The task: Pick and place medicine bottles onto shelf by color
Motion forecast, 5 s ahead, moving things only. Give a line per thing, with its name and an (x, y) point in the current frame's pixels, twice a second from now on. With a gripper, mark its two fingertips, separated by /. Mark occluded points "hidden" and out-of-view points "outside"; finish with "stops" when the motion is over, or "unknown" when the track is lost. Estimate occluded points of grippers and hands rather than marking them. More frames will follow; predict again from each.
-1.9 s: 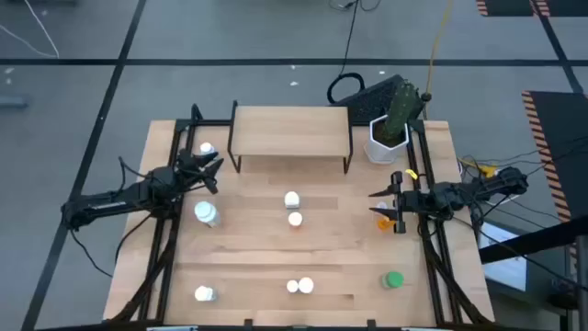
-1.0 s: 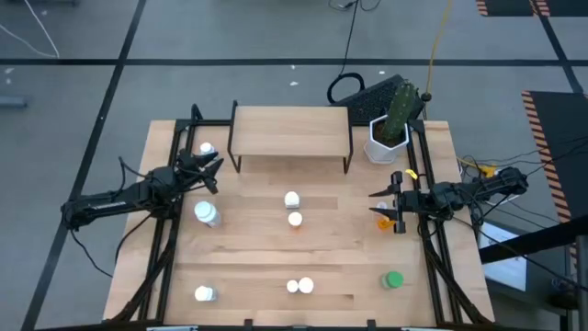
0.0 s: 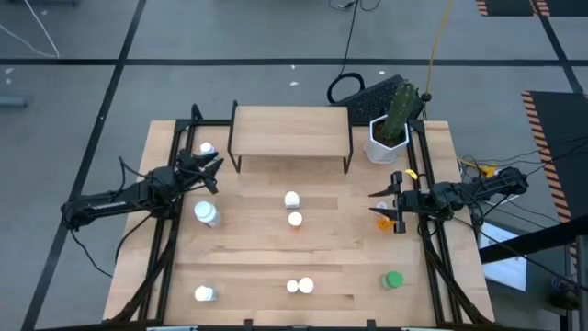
robot's left gripper: (219, 154)/(224, 159) (219, 154)/(224, 159) (219, 154)/(224, 159) (219, 153)/(224, 158) (230, 173)/(231, 180) (217, 184)/(217, 192) (207, 202)/(209, 209) (208, 195)/(211, 201) (211, 178)/(212, 193) (203, 182)/(198, 204) (208, 196)/(201, 217)
robot's right gripper: (369, 208)/(369, 198) (369, 208)/(369, 198) (370, 208)/(369, 198) (373, 189)/(374, 180) (378, 177)/(381, 168) (374, 172)/(378, 158) (356, 171)/(362, 155) (355, 168)/(363, 150) (362, 157)/(371, 141) (352, 169)/(358, 152) (344, 188)/(347, 172)

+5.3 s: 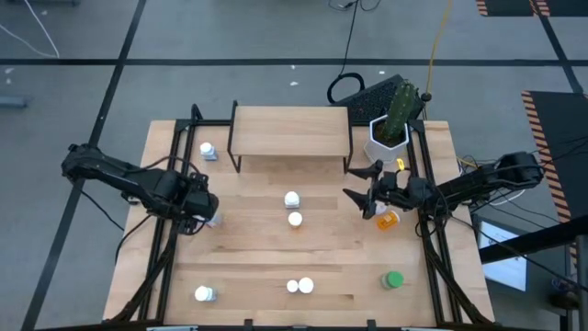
large white bottle with purple label: (208, 214) (209, 215) (227, 194) (247, 144) (248, 121) (243, 106) (244, 101) stops
robot's left gripper: (205, 197)/(198, 218) (206, 202)/(204, 217) (217, 182)/(221, 195) (238, 126)/(242, 141) (232, 94)/(240, 105) (232, 91)/(239, 103) (232, 86)/(242, 103) (232, 85)/(243, 104) (209, 82)/(227, 101) (196, 120)/(211, 138) (196, 139)/(211, 155)

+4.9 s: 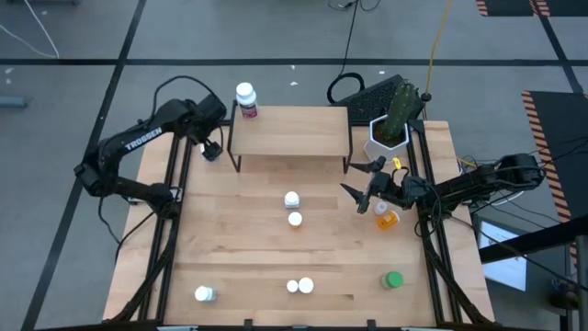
small white bottle with blue label: (209, 152) (209, 152) (209, 152) (209, 152) (208, 153) (201, 146) (216, 124) (245, 118) stops
robot's left gripper: (195, 135)/(210, 151) (197, 141)/(213, 155) (198, 139)/(213, 151) (203, 144)/(211, 151) (202, 148)/(209, 154) (192, 138)/(201, 145) (205, 111)/(215, 118) (235, 110)/(245, 118) (239, 113)/(248, 120) (237, 110)/(248, 119) (235, 113)/(249, 124)

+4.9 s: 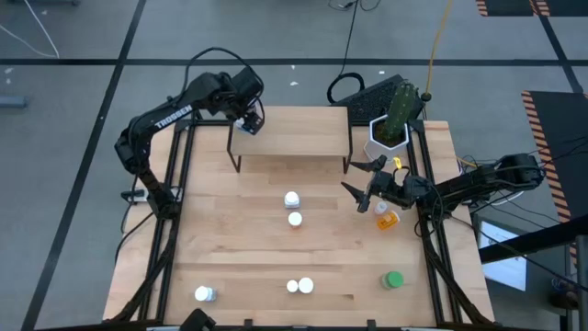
robot's left gripper: (236, 112)/(250, 123) (239, 111)/(251, 119) (236, 110)/(247, 117) (232, 123)/(240, 132) (245, 138)/(245, 138) (250, 126)/(250, 126) (254, 118)/(255, 119) (234, 104)/(234, 104) (230, 106)/(230, 106) (229, 110)/(229, 110) (232, 115)/(232, 115)

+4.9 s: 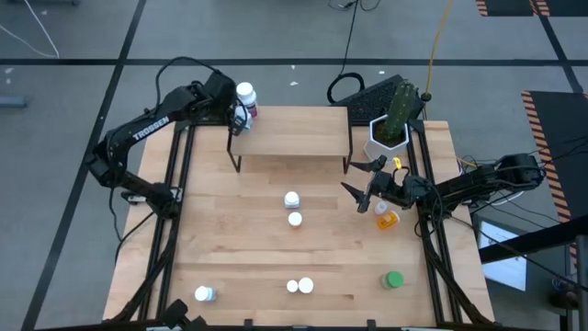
robot's left gripper: (231, 115)/(231, 115) (236, 115)/(236, 115) (233, 117)/(234, 117) (261, 123)/(261, 123) (258, 119)/(258, 119) (253, 115)/(254, 116) (250, 117)/(251, 118) (227, 182)/(232, 191) (234, 220)/(237, 229) (242, 226)/(244, 236) (249, 253)/(249, 261)
robot's right gripper: (341, 181)/(349, 164) (341, 181)/(349, 164) (341, 181)/(349, 164) (342, 180)/(349, 163) (342, 179)/(350, 162) (342, 180)/(349, 163) (342, 180)/(350, 162) (343, 192)/(346, 172) (336, 187)/(339, 167) (316, 197)/(318, 176) (321, 239)/(318, 216)

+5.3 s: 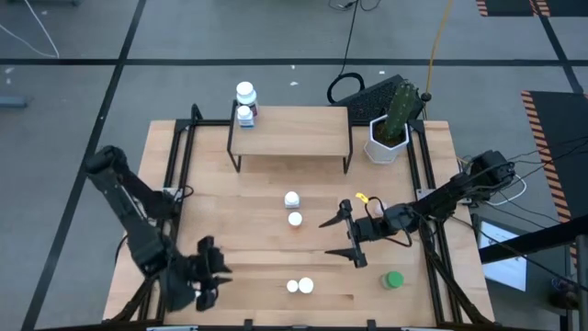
small white bottle with teal label: (206, 294) hidden hidden (206, 294) (206, 295) (211, 282) (225, 241) (233, 207) (239, 174) (245, 142) (246, 134)
robot's left gripper: (232, 274)/(233, 281) (223, 298)/(223, 306) (214, 290)/(215, 298) (208, 278)/(212, 301) (201, 280)/(204, 304) (204, 284)/(206, 296) (223, 223)/(224, 236) (242, 143)/(244, 156) (240, 125)/(243, 136) stops
robot's right gripper: (325, 250)/(319, 227) (323, 247)/(318, 225) (322, 245)/(317, 223) (320, 243)/(316, 221) (320, 243)/(316, 221) (320, 243)/(316, 221) (320, 243)/(316, 220) (315, 226)/(315, 205) stops

